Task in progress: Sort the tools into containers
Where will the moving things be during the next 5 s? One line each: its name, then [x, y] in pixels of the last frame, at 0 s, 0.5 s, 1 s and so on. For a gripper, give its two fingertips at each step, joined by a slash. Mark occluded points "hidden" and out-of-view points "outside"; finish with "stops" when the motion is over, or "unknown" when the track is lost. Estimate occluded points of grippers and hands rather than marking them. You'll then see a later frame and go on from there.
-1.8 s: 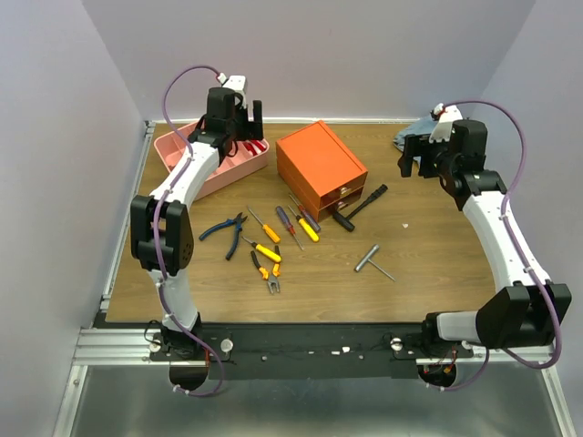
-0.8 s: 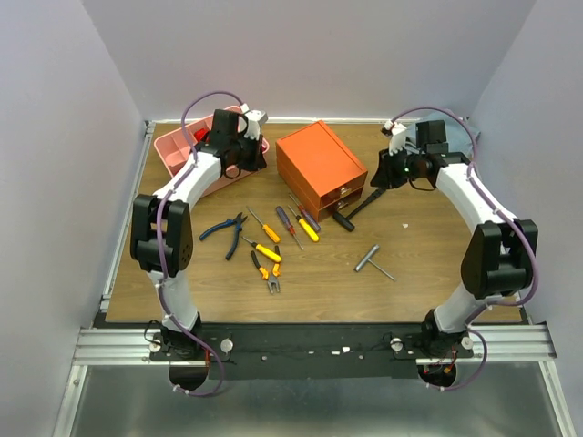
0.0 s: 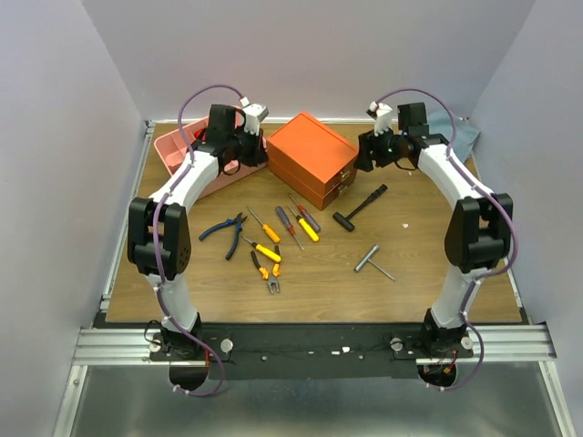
clear plastic drawer: [321, 161] [321, 161] [321, 161] [321, 161] [321, 161] [326, 164] [341, 173] [359, 184] stops
robot's left gripper: [268, 157]/[268, 157] [282, 128]/[282, 128] [291, 139]/[291, 139] [291, 139]/[291, 139] [291, 140]/[291, 140] [294, 141]/[294, 141] [295, 140]/[295, 140] [296, 138]/[296, 138] [276, 108]/[285, 109] [190, 164]/[211, 161] [174, 180]/[197, 175]
robot's right gripper: [354, 166]/[369, 159] [349, 172]/[365, 166] [345, 178]/[361, 174] [342, 178]/[358, 176] [343, 171]/[360, 172] [348, 172]/[366, 171] [368, 186]/[388, 183] [379, 194]/[400, 190] [366, 150]/[386, 139] [284, 193]/[296, 179] [269, 231]/[279, 220]

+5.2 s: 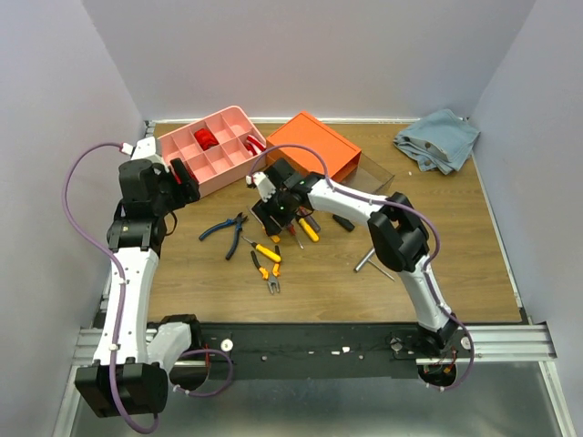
orange-handled screwdriver: [264, 225] [268, 226] [326, 182] [367, 174] [362, 177] [360, 182] [355, 193] stops
robot's left gripper: [174, 189]/[195, 182] [174, 188]/[193, 181] [194, 173]/[207, 168] [204, 167]/[218, 162] [206, 166]/[219, 161] [215, 161]/[228, 157] [218, 160]/[232, 157] [238, 158]/[250, 156] [256, 154]/[267, 155] [254, 162]/[265, 162] [250, 166]/[262, 166]
robot's right gripper: [268, 235]/[278, 222] [278, 230]/[278, 230] [339, 166]/[339, 166] [378, 184]/[378, 184] [362, 185]/[362, 185] [365, 193]/[365, 193] [357, 179]/[369, 183] [373, 215]/[385, 206] [386, 262]/[390, 251] [374, 270]/[376, 260] [373, 270]/[373, 268]

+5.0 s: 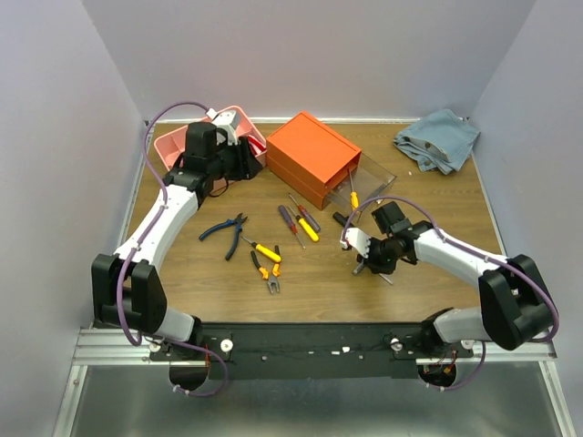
silver T-handle wrench: [371, 266] [369, 259] [362, 221] [356, 186] [355, 185] hidden [355, 185] stops
yellow-handled screwdriver: [262, 249] [262, 249] [262, 249] [262, 249] [262, 249] [262, 249] [262, 250] [260, 253] [260, 246] [312, 176] [370, 181]
robot's left gripper: [250, 166]/[262, 166] [250, 167]/[261, 168] [249, 165]/[261, 166] [248, 166]/[259, 167] [248, 165]/[260, 166] [229, 164]/[248, 162] [196, 172]/[213, 167] [190, 178]/[208, 171] [189, 179]/[207, 173] [191, 175]/[204, 168] [192, 172]/[204, 165]
robot's right gripper: [373, 270]/[373, 268] [371, 261]/[371, 261] [350, 193]/[350, 193] [360, 175]/[360, 175] [358, 173]/[365, 165] [298, 228]/[301, 214] [265, 247]/[268, 235] [260, 263]/[263, 251] [264, 248]/[264, 248] [320, 181]/[320, 181] [371, 184]/[371, 184]

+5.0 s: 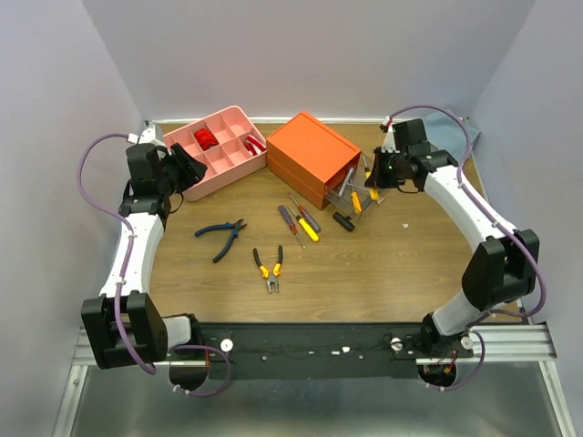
yellow-handled screwdriver: [370, 179] [366, 199] stops
purple and red screwdriver: [291, 226] [291, 226] [291, 226] [291, 226] [301, 212] [329, 172] [353, 173] [363, 186] hidden hidden [364, 188]
robot's left gripper: [192, 172]/[204, 165] [193, 172]/[205, 165] [195, 175]/[206, 168] [195, 183]/[207, 177] [195, 185]/[208, 178] [197, 180]/[209, 173] [198, 175]/[209, 168] [196, 172]/[208, 165] [196, 172]/[208, 165] [194, 174]/[206, 168] [193, 182]/[206, 177]
robot's right gripper: [370, 185]/[370, 185] [342, 179]/[362, 178] [281, 227]/[293, 213] [280, 220]/[290, 208] [286, 222]/[287, 221] [306, 181]/[306, 181] [354, 174]/[354, 174] [356, 169]/[371, 171] [310, 192]/[323, 181] [297, 225]/[305, 209] [299, 223]/[304, 212]

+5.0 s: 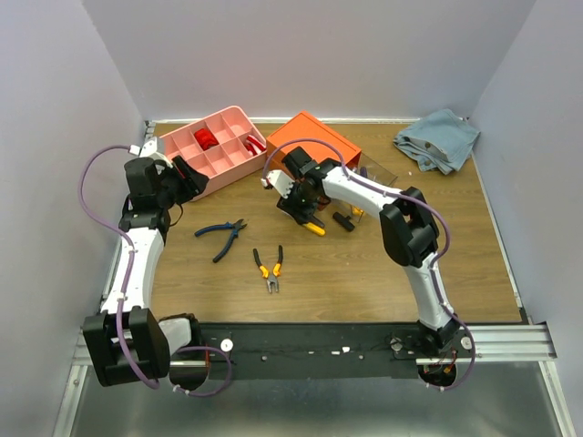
purple and red screwdriver: [306, 213] [304, 217] [302, 221] [303, 222] [299, 216] [327, 184] [364, 168] [362, 179] [359, 188] stops
robot's left gripper: [193, 182]/[206, 177] [194, 183]/[207, 177] [196, 184]/[208, 178] [196, 184]/[208, 178] [197, 183]/[208, 177] [214, 147]/[226, 145] [235, 151]/[248, 152] [233, 152]/[247, 153] [227, 149]/[244, 151] [204, 145]/[222, 145] [187, 157]/[205, 155]
robot's right gripper: [299, 223]/[304, 212] [300, 224]/[303, 215] [296, 228]/[300, 218] [301, 224]/[304, 217] [299, 220]/[299, 220] [349, 149]/[349, 149] [367, 167]/[367, 167] [359, 173]/[368, 175] [319, 185]/[329, 177] [302, 230]/[307, 215] [301, 239]/[307, 225]

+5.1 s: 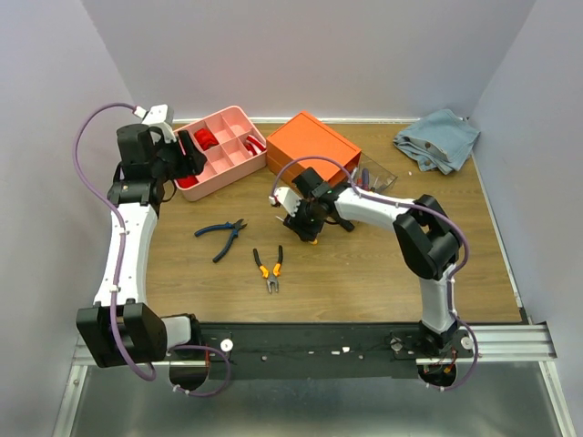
clear plastic drawer: [361, 185] [361, 185] [361, 185] [361, 185] [361, 185] [361, 185] [360, 184] [354, 181] [338, 171] [325, 164] [321, 161]
orange-handled screwdriver: hidden [352, 193] [352, 193] [352, 193] [352, 193] [352, 193] [351, 192] [344, 188] [332, 180] hidden hidden
silver T-handle wrench: [355, 185] hidden [355, 185] [355, 185] [355, 185] [355, 185] [355, 184] [349, 179] [337, 171] hidden hidden
yellow-handled screwdriver: [368, 199] [368, 199] [368, 199] [368, 199] [368, 199] [368, 199] [367, 199] [361, 194] [345, 184] [336, 179] hidden
purple and red screwdriver: [366, 189] [366, 189] [366, 189] [366, 189] [366, 189] [366, 189] [365, 189] [358, 185] [345, 177] hidden hidden
purple and red screwdriver: [359, 188] [359, 188] [359, 188] [359, 188] [359, 188] [359, 188] [358, 187] [352, 183] [339, 175] hidden hidden
yellow-handled screwdriver: [298, 231] [297, 218] [370, 146] [362, 182] [351, 188] [351, 188] [350, 187] [343, 182] [332, 176] hidden hidden
robot's left gripper: [187, 158]/[204, 156] [195, 157]/[209, 153] [234, 134]/[249, 133] [219, 138]/[236, 137] [249, 127]/[263, 126] [260, 124]/[273, 126] [263, 129]/[275, 132] [268, 135]/[279, 138] stops
robot's right gripper: [302, 239]/[307, 227] [304, 220]/[304, 220] [369, 159]/[369, 159] [361, 187]/[363, 188] [375, 170]/[382, 171] [405, 196]/[405, 196] [391, 203]/[391, 203] [378, 187]/[378, 187] [361, 178]/[361, 178] [353, 175]/[353, 175] [346, 178]/[346, 178]

